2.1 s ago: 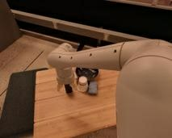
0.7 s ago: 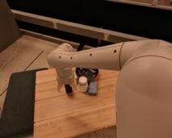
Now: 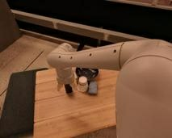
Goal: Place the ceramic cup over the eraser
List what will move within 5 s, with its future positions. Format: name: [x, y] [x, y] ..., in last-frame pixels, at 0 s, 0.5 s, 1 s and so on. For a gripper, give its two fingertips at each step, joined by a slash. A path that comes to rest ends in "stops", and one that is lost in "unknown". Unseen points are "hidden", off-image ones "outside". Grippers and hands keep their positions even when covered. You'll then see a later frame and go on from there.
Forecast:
white ceramic cup: [83, 84] [83, 84] [83, 84] [83, 84] [83, 84] [83, 84] [83, 84] [83, 84] [81, 83] [78, 78] [72, 68]
robot's right gripper: [60, 91]/[77, 89] [62, 76]/[78, 74] [62, 70]/[78, 67] [71, 71]/[86, 69] [74, 74]/[88, 74] [76, 79]/[90, 79] [78, 81]/[91, 82] [78, 82]/[87, 82] [81, 81]/[82, 81] [77, 74]/[79, 73] [74, 59]/[75, 59]

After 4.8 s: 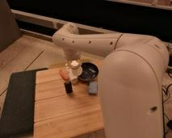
white ceramic cup: [76, 68] [68, 67] [64, 70] [65, 74] [66, 76] [66, 77] [65, 77] [65, 78] [66, 80] [67, 81] [67, 83]
robot's right gripper: [75, 64]/[76, 64] [69, 60]/[70, 59] [62, 69]/[64, 69] [65, 71]/[66, 71] [66, 73]/[67, 73] [65, 73]/[66, 73] [65, 73]/[66, 73] [64, 75]/[65, 74] [65, 76]/[66, 76] [65, 77]/[66, 77] [67, 80]/[68, 80]

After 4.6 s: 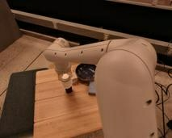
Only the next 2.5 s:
white ceramic cup: [67, 81] [68, 84] [68, 87] [69, 89] stops
robot's right gripper: [66, 78]/[67, 78] [67, 81]/[68, 80] [66, 84]/[68, 83] [68, 85]/[69, 84] [66, 87]/[72, 84] [61, 89]/[76, 82]

